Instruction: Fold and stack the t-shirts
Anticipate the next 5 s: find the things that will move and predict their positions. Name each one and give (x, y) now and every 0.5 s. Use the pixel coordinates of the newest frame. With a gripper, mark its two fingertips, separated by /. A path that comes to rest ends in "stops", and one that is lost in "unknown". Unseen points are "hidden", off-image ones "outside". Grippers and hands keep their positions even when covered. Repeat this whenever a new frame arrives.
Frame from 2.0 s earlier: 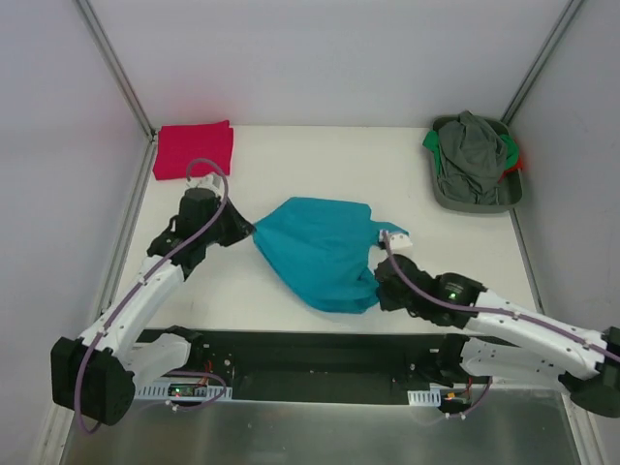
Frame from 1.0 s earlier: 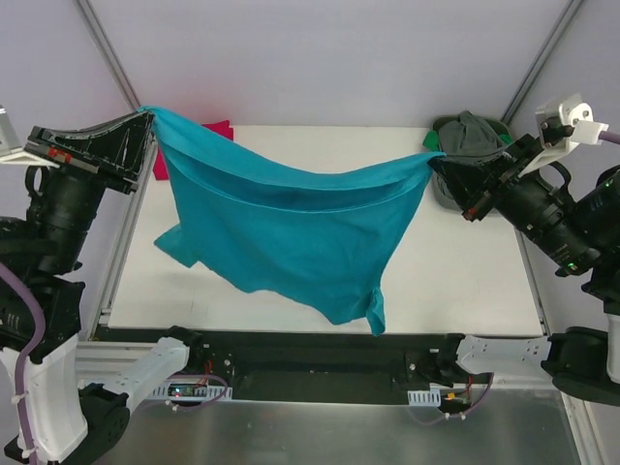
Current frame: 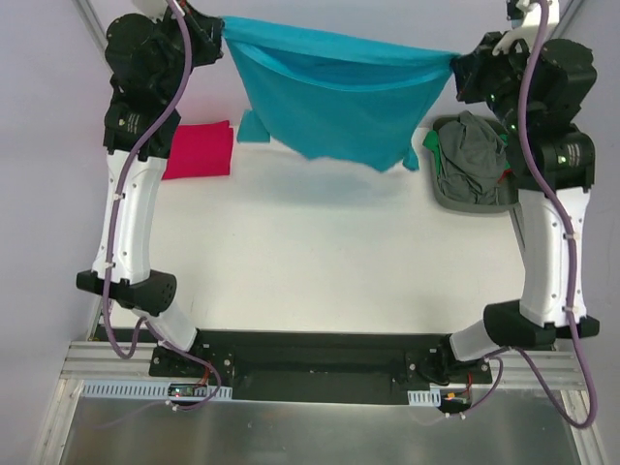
teal t-shirt: (334, 91) (323, 176) (312, 236) (305, 242) (301, 249) (301, 249) (308, 242) (316, 255) (318, 256) (319, 256) (326, 262)
robot's left gripper: (219, 19)/(220, 18) (227, 217)/(228, 216) (212, 259)/(213, 258) (188, 261)/(194, 256) (176, 262)/(202, 236) (222, 273)/(246, 251) (226, 242)/(249, 221) (233, 220)/(256, 200) (242, 193)/(270, 177) (241, 216)/(268, 202) (231, 233)/(258, 218)
robot's right gripper: (457, 60)/(457, 60) (382, 250)/(382, 250) (340, 313)/(340, 313) (298, 338)/(302, 334) (308, 324)/(327, 303) (353, 224)/(381, 221) (374, 247)/(402, 251) (368, 317)/(395, 320) (373, 223)/(403, 228) (343, 168)/(366, 170) (372, 192)/(395, 200)

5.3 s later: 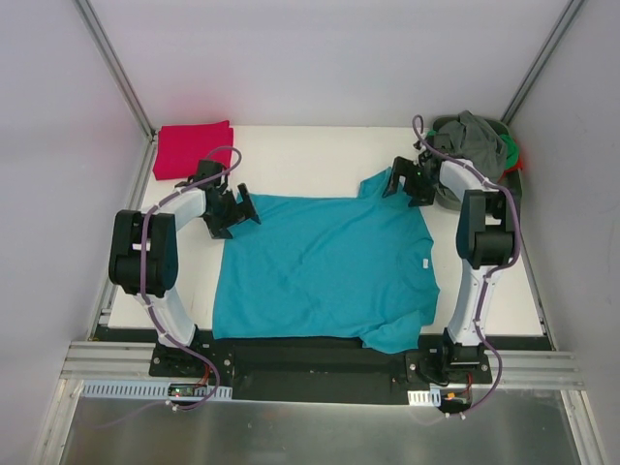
teal t-shirt: (330, 264) (330, 264) (330, 264) (330, 262) (330, 260) (330, 259) (332, 246) (333, 228) (333, 222) stops
robot's left gripper: (233, 235)/(259, 220) (230, 227)/(257, 213) (228, 227)/(255, 213) (229, 227)/(256, 214) (231, 227)/(258, 214) (232, 243)/(259, 227) (240, 228)/(265, 212) (243, 205)/(266, 188) (220, 215)/(248, 198) (211, 288)/(235, 267) (221, 288)/(233, 276)
robot's right gripper: (384, 195)/(408, 203) (356, 177)/(382, 178) (360, 188)/(370, 188) (355, 176)/(355, 176) (340, 185)/(367, 180) (375, 231)/(405, 229) (386, 235)/(415, 238) (382, 200)/(409, 203) (399, 199)/(432, 201) (423, 253)/(451, 265) (414, 267)/(441, 280)

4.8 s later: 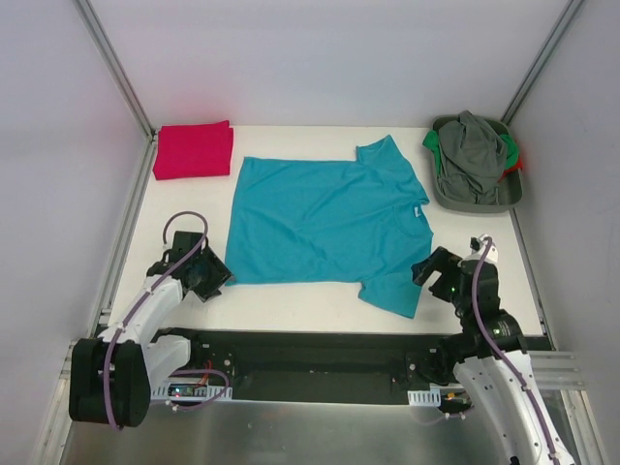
teal t-shirt: (333, 222) (333, 222) (333, 222) (333, 222) (333, 223) (333, 223) (333, 223) (333, 225) (332, 234) (330, 246) (328, 245)
robot's left gripper: (220, 290)/(233, 278) (224, 283)/(232, 275) (232, 276)/(233, 275) (231, 278)/(232, 277) (230, 278)/(231, 277) (231, 280)/(232, 279) (231, 278)/(232, 278) (231, 279)/(232, 279) (226, 282)/(227, 281) (216, 291)/(216, 290) (212, 284)/(213, 283)
robot's right gripper: (414, 266)/(442, 279) (415, 271)/(441, 285) (410, 283)/(437, 298) (403, 305)/(420, 311) (403, 310)/(415, 314) (404, 314)/(415, 319) (406, 314)/(414, 317) (404, 313)/(404, 313) (398, 334)/(398, 334) (394, 346)/(394, 346) (401, 325)/(401, 325)

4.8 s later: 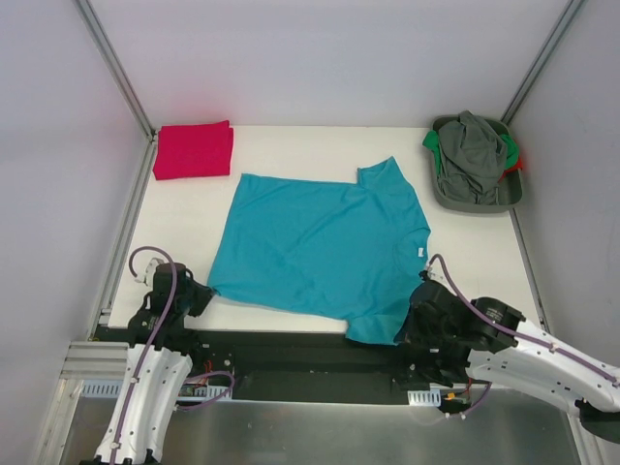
teal t-shirt: (327, 248) (328, 240) (328, 233) (327, 229) (327, 228) (327, 228) (327, 228) (327, 228) (327, 228) (325, 230) (321, 234)
robot's left gripper: (213, 291)/(213, 290) (214, 273)/(215, 272) (219, 252)/(220, 252) (225, 236)/(226, 235) (227, 236)/(233, 229) (215, 229)/(237, 205) (234, 249)/(257, 228) (236, 252)/(259, 232) (245, 244)/(269, 226) (247, 240)/(272, 222) (242, 245)/(267, 228)
robot's right gripper: (397, 339)/(397, 339) (409, 293)/(409, 293) (413, 257)/(413, 257) (411, 233)/(411, 233) (406, 230)/(406, 230) (386, 219)/(415, 225) (367, 239)/(393, 248) (353, 216)/(377, 225) (365, 220)/(392, 228) (336, 228)/(362, 233) (343, 240)/(371, 243)

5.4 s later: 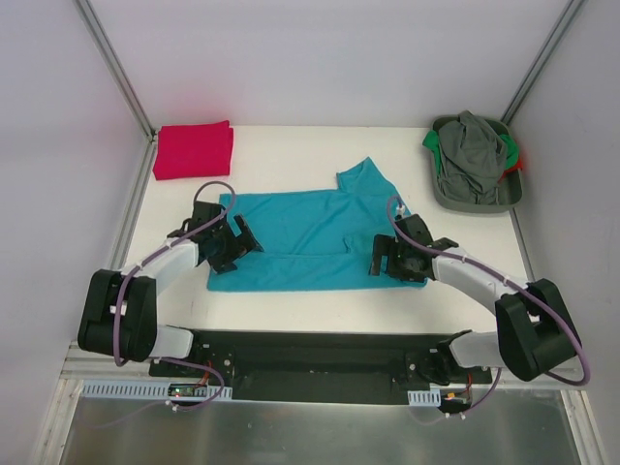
teal t-shirt: (319, 236) (317, 237) (315, 240) (323, 253) (327, 264) (324, 269) stops
robot's left gripper: (235, 266)/(261, 249) (232, 271)/(258, 254) (231, 274)/(257, 257) (237, 284)/(263, 267) (241, 295)/(265, 277) (235, 301)/(260, 282) (223, 258)/(252, 240) (214, 224)/(238, 207) (218, 227)/(231, 218) (227, 227)/(228, 226) (229, 227)/(230, 226)
robot's right gripper: (371, 272)/(401, 276) (390, 260)/(419, 267) (367, 268)/(397, 268) (378, 285)/(409, 291) (387, 303)/(417, 312) (391, 303)/(422, 312) (388, 245)/(421, 249) (364, 181)/(393, 183) (359, 169)/(383, 169) (357, 177)/(376, 177) (368, 187)/(371, 187)

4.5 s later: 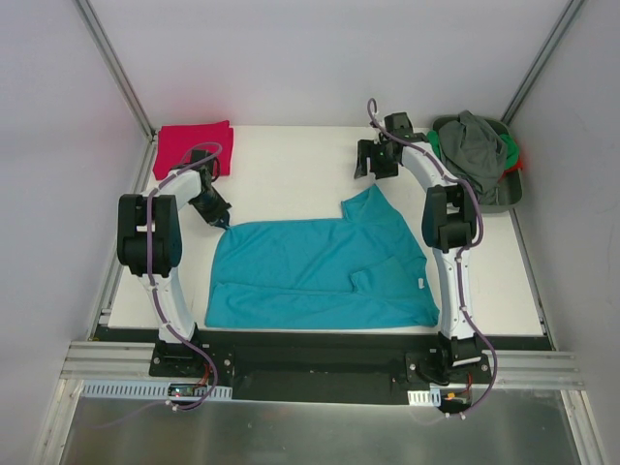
teal t-shirt: (323, 270) (323, 270) (323, 271) (323, 278) (323, 284) (323, 288) (323, 289) (323, 290) (321, 292) stops
robot's left gripper: (227, 227)/(228, 226) (229, 227)/(230, 226) (232, 227)/(232, 226) (229, 245)/(230, 244) (226, 247)/(226, 247) (219, 259)/(220, 258) (220, 273)/(221, 272) (205, 285)/(231, 263) (230, 279)/(254, 260) (220, 282)/(245, 262) (217, 268)/(241, 246)
robot's right gripper: (357, 177)/(377, 177) (368, 187)/(371, 187) (368, 197)/(368, 197) (370, 225)/(370, 225) (385, 235)/(385, 235) (393, 254)/(393, 254) (394, 269)/(394, 269) (383, 281)/(405, 282) (349, 276)/(367, 278) (331, 291)/(350, 294) (331, 292)/(350, 293)

